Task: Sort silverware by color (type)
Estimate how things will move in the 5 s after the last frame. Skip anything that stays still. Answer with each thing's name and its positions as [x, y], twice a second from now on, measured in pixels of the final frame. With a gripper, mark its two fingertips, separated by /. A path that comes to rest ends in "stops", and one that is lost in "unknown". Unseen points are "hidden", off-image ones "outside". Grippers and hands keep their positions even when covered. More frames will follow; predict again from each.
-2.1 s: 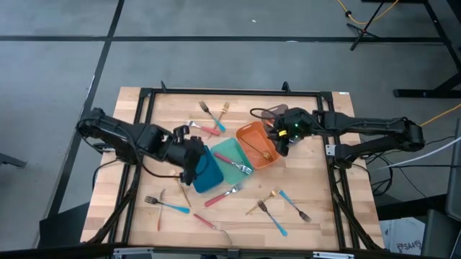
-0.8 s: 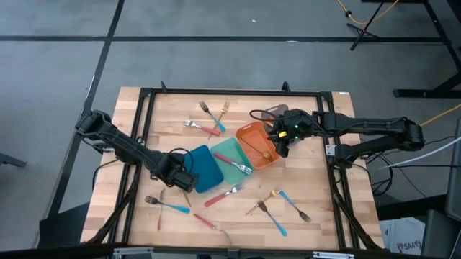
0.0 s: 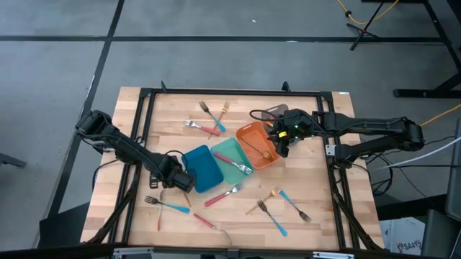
gold fork: [181, 188] [181, 188] [181, 188] [181, 188] [181, 188] [178, 187] [175, 181] [176, 158] [191, 122] [216, 113] [237, 126]
robot's left gripper: [176, 184]/[180, 183] [176, 185]/[180, 184] [177, 184]/[180, 183] [177, 186]/[181, 185] [177, 186]/[180, 185] [178, 185]/[179, 185] [173, 178]/[174, 178] [175, 157]/[176, 157] [192, 114]/[192, 115] [230, 107]/[230, 107] [254, 126]/[254, 126]
robot's right gripper: [268, 138]/[269, 134] [268, 138]/[269, 134] [268, 139]/[269, 134] [268, 139]/[269, 134] [268, 139]/[269, 134] [268, 139]/[269, 134] [268, 139]/[269, 134] [268, 139]/[269, 134] [268, 139]/[269, 134] [272, 136]/[273, 131] [281, 130]/[282, 126]

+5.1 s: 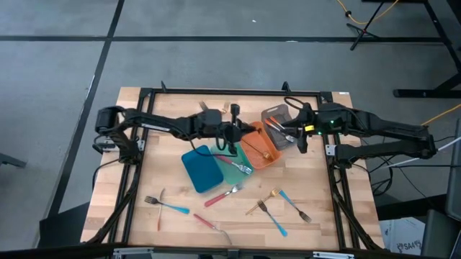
gold fork: [241, 129] [243, 138] [242, 141] [242, 143] [245, 146] stops
robot's left gripper: [256, 129]/[256, 129] [257, 139]/[257, 140] [253, 143]/[253, 144] [252, 148]/[251, 148] [252, 148]/[252, 148] [252, 147]/[251, 149] [255, 145]/[254, 148] [258, 141]/[258, 144] [253, 132]/[253, 135] [228, 133]/[229, 137] [208, 144]/[208, 148]
robot's right gripper: [281, 130]/[282, 126] [279, 130]/[280, 126] [274, 133]/[275, 128] [273, 134]/[274, 129] [273, 134]/[274, 129] [273, 134]/[274, 129] [273, 134]/[274, 129] [273, 135]/[274, 130] [273, 136]/[275, 131] [272, 147]/[272, 142] [272, 174]/[271, 169]

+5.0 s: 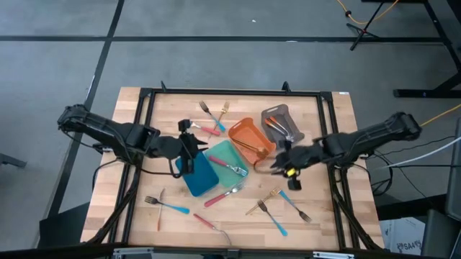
gold fork: [264, 201] [264, 201] [264, 201] [264, 201] [264, 201] [264, 201] [264, 201] [264, 201] [264, 201] [265, 199] [265, 186]
robot's right gripper: [272, 174]/[271, 169] [271, 192]/[270, 187] [269, 197]/[267, 192] [269, 199]/[267, 194] [268, 200]/[266, 195] [269, 199]/[267, 194] [268, 200]/[266, 195] [267, 198]/[266, 195] [266, 196]/[266, 196] [266, 194]/[266, 194] [268, 189]/[268, 189]

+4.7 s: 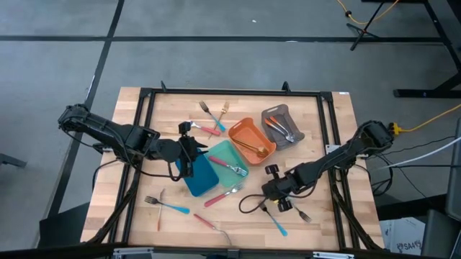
gold fork: [266, 198] [264, 177] [263, 157] [258, 144] [254, 142] [253, 145] stops
robot's right gripper: [267, 191]/[267, 191] [267, 185]/[267, 185] [255, 156]/[255, 156] [253, 133]/[253, 133] [251, 137]/[251, 137] [254, 141]/[254, 141] [255, 143]/[255, 143] [254, 146]/[254, 146] stops

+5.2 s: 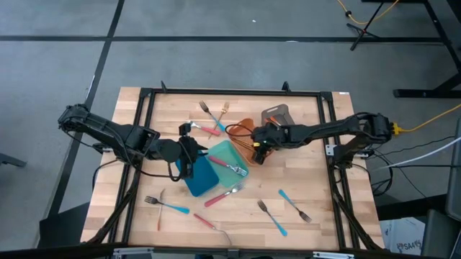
blue-handled fork: [167, 205] [167, 205] [167, 205] hidden [167, 205] [167, 205] [168, 204] [168, 204] [171, 204] [186, 205] [204, 194]
robot's left gripper: [208, 150]/[208, 153] [201, 167]/[201, 170] [189, 186]/[189, 189] [175, 207]/[175, 210] [167, 204]/[166, 207] [164, 203]/[163, 206] [164, 202]/[163, 205] [164, 203]/[164, 203] [167, 202]/[167, 203] [182, 202]/[182, 202] [201, 191]/[201, 192]
robot's right gripper: [252, 146]/[254, 142] [259, 148]/[260, 144] [264, 156]/[265, 152] stops

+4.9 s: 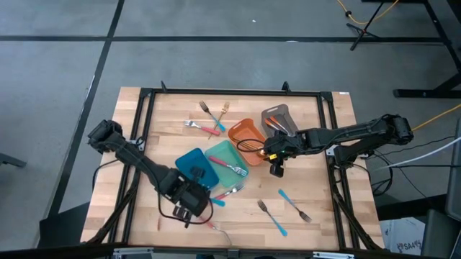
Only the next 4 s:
blue-handled fork: [203, 197] [209, 183] [201, 179] [197, 177] [197, 175] stops
robot's left gripper: [199, 194]/[199, 194] [207, 180]/[207, 180] [198, 177]/[198, 178] [194, 176]/[194, 177] [196, 175]/[196, 175] [194, 172]/[194, 173] stops

